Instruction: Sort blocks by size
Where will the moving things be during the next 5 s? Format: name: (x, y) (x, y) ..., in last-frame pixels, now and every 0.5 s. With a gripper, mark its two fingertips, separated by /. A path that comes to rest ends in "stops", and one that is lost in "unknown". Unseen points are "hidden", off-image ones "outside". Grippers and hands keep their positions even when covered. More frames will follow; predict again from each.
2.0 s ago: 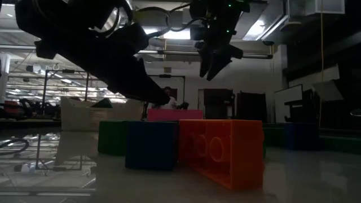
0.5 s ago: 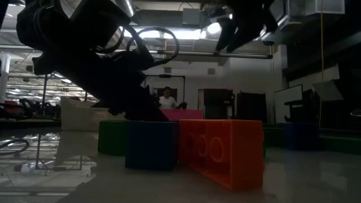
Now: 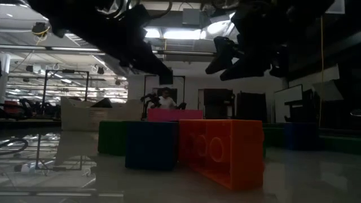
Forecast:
small teal block: (166, 77) (156, 83) (157, 103) hidden hidden hidden hidden hidden hidden hidden hidden
small olive block: hidden hidden hidden hidden hidden hidden hidden hidden (155, 100) (164, 96) hidden
robot's left gripper: (166, 74)/(169, 74) (156, 81)/(160, 82) (152, 95)/(158, 96) (156, 90)/(162, 91) (161, 89)/(167, 90) (161, 89)/(166, 90) (160, 90)/(166, 91) (160, 90)/(166, 91) (160, 76)/(165, 77) (128, 74)/(132, 71) (137, 78)/(138, 73)
robot's right gripper: (219, 72)/(206, 66) (206, 61)/(196, 54) (192, 79)/(183, 69) (181, 94)/(169, 85) (180, 101)/(169, 96) (177, 113)/(166, 109) (178, 118)/(167, 113) (177, 127)/(167, 123) (157, 102)/(153, 100) (167, 84)/(167, 79) (177, 89)/(177, 85)

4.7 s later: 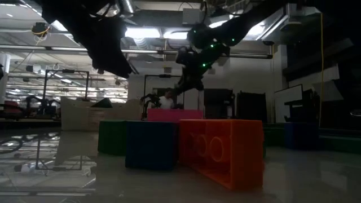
green block: (116, 138) (116, 138) (116, 138) (116, 138) (116, 138) (124, 102) (134, 57) (162, 66) (162, 93) hidden hidden
robot's left gripper: (128, 77)/(130, 72) (142, 83)/(142, 78) (142, 80)/(133, 69) (132, 95)/(108, 82) (127, 129)/(100, 127) (126, 131)/(110, 131) (142, 57)/(131, 53) (160, 63)/(162, 66) (158, 87)/(161, 89) (162, 90)/(168, 91) (168, 90)/(173, 91)
robot's right gripper: (175, 88)/(175, 84) (177, 89)/(177, 85) (179, 92)/(179, 85) (187, 95)/(186, 90) (193, 68)/(190, 66) (191, 42)/(179, 41) (214, 19)/(185, 19) (185, 45)/(163, 44) (137, 18)/(131, 28) outside/(136, 20) (128, 55)/(141, 71)

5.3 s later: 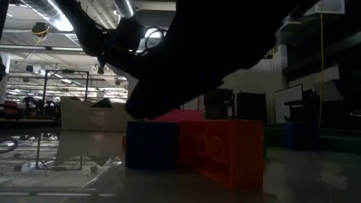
blue block: (152, 145) (151, 145) (136, 114) (140, 66) (165, 83) hidden hidden hidden hidden hidden hidden
flat orange plank: (158, 145) (158, 145) (158, 145) (158, 145) (158, 145) (158, 145) (158, 145) (158, 145) (159, 145) (161, 135) (148, 96)
robot's left gripper: (172, 88)/(177, 89) (177, 86)/(180, 88) (177, 72)/(179, 73) (125, 58)/(122, 55) (97, 65)/(91, 59) (117, 59)/(109, 50) (121, 76)/(101, 67) (133, 126)/(111, 126) (148, 143)/(125, 145) (144, 147)/(136, 148) (127, 91)/(117, 88)
robot's right gripper: (130, 100)/(144, 105) (135, 133)/(149, 129) (109, 89)/(120, 92) (135, 56)/(136, 52) (170, 88)/(170, 84) (181, 98)/(182, 95) (189, 82)/(187, 80) (192, 47)/(189, 46) (208, 31)/(202, 30) (229, 25)/(221, 23) (242, 39)/(234, 36)

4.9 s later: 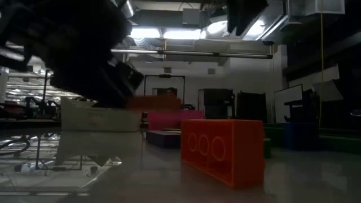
flat orange plank: (152, 103) (130, 68) (115, 77) hidden hidden hidden hidden hidden hidden hidden hidden
red block: hidden hidden hidden hidden hidden hidden hidden (169, 92) (186, 95) (185, 98) hidden
robot's left gripper: (133, 107)/(123, 104) (120, 67)/(116, 67) (105, 73)/(105, 75) (102, 88)/(103, 92) (104, 94)/(104, 98) (105, 93)/(105, 97) (107, 94)/(107, 97) (115, 90)/(115, 92) (118, 88)/(119, 89) (135, 71)/(135, 69) (160, 78)/(156, 76)
robot's right gripper: (238, 32)/(230, 29) (229, 71)/(224, 69) (189, 67)/(188, 71) (190, 91)/(187, 90) (187, 102)/(184, 102) (187, 127)/(183, 124) (177, 117)/(175, 116) (161, 82)/(161, 79) (181, 90)/(181, 86) (182, 91)/(182, 88) (181, 96)/(182, 93)

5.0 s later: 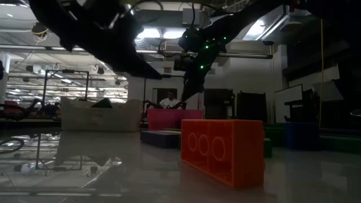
flat grey-blue plank: (180, 131) (180, 131) hidden hidden hidden hidden hidden hidden (179, 99) (145, 87) (117, 100)
robot's left gripper: (160, 78)/(156, 76) (173, 116)/(168, 117) (179, 129)/(174, 129) (178, 130)/(174, 131) (182, 128)/(176, 131) (185, 124)/(179, 129) (178, 133)/(171, 137) (174, 136)/(171, 138) (177, 108)/(175, 109) (145, 80)/(144, 82) (116, 96)/(116, 98)
robot's right gripper: (181, 96)/(182, 93) (186, 80)/(185, 77) (188, 72)/(183, 69) (219, 69)/(208, 68) (221, 67)/(209, 66) (221, 67)/(209, 66) (221, 67)/(209, 66) (218, 66)/(208, 67) (241, 75)/(230, 76) (267, 88)/(252, 89) (283, 104)/(266, 104)

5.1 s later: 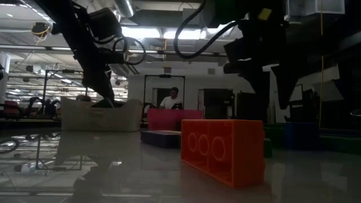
small green block: (272, 134) (272, 134) (272, 134) (272, 134) (270, 134) (268, 134) (266, 134) (258, 130) (218, 109) (188, 100) hidden
robot's left gripper: (113, 97)/(113, 100) (112, 96)/(113, 101) (113, 97)/(113, 101) (113, 96)/(113, 100) (113, 96)/(113, 100) (113, 96)/(113, 100) (113, 96)/(113, 100) (113, 96)/(113, 100) (113, 96)/(114, 100) (117, 94)/(116, 99) (132, 78)/(131, 80)
robot's right gripper: (283, 104)/(266, 104) (275, 104)/(257, 105) (287, 116)/(267, 117) (281, 119)/(262, 119) (281, 119)/(262, 119) (268, 111)/(250, 110) (272, 120)/(254, 118) (272, 129)/(254, 127) (213, 95)/(203, 90) (183, 88)/(179, 82) (187, 102)/(184, 95)

